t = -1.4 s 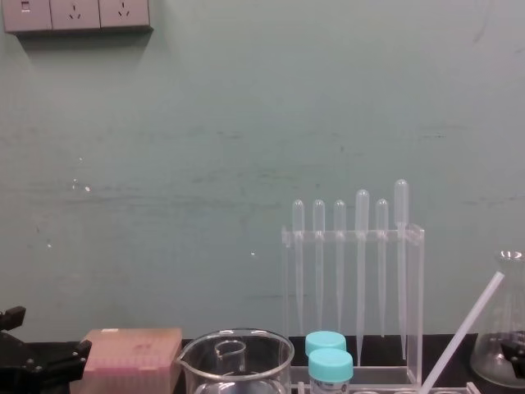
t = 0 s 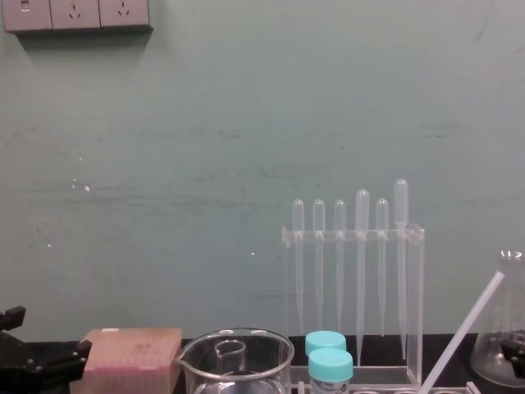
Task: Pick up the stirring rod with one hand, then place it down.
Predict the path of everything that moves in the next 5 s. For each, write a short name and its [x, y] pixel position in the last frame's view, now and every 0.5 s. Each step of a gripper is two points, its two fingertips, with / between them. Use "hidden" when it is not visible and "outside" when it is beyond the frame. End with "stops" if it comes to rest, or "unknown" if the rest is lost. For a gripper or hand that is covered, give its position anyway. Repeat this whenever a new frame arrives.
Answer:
white translucent stirring rod: [438, 369] [438, 369] [438, 369] [438, 369] [438, 369] [438, 369] [441, 369] [443, 370] [442, 357] [440, 302] [438, 248]
right black gripper: [515, 369]/[504, 349] [503, 350]/[506, 338] [490, 331]/[507, 327] [463, 313]/[491, 314] [430, 301]/[460, 303] [431, 303]/[458, 304] [443, 306]/[457, 307] [452, 308]/[457, 307] [449, 295]/[454, 294] [438, 242]/[443, 240] [427, 189]/[432, 186]

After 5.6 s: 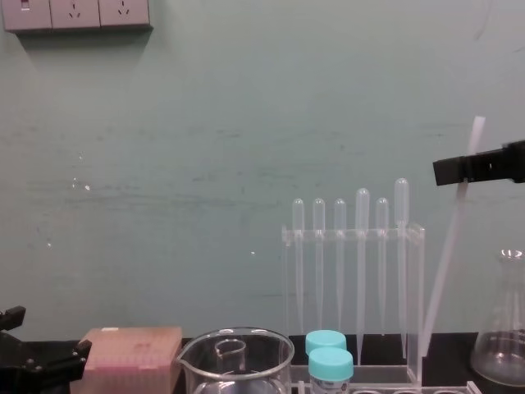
white translucent stirring rod: [451, 236] [454, 241] [454, 243] [454, 245] [453, 250] [449, 258] [445, 261] [439, 277] [432, 303] [424, 330] [422, 349]
right black gripper: [435, 173]/[439, 172] [436, 178]/[440, 176] [436, 180]/[440, 179] [435, 184]/[440, 181] [434, 188]/[438, 186] [430, 195]/[434, 193] [425, 199]/[429, 196] [419, 215]/[423, 212] [411, 240]/[415, 237] [402, 266]/[406, 263] [400, 287]/[404, 283]

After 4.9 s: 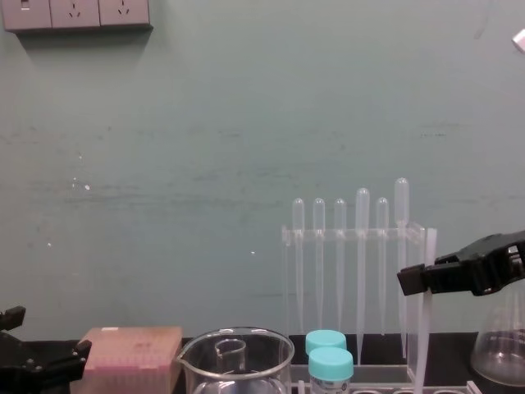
white translucent stirring rod: [422, 346] [422, 359] [418, 360] [415, 377] [415, 384] [419, 392] stops
right black gripper: [400, 285]/[404, 281] [399, 298]/[404, 294] [394, 300]/[403, 291] [385, 304]/[407, 284] [389, 313]/[417, 285] [413, 338]/[436, 301] outside outside outside outside outside

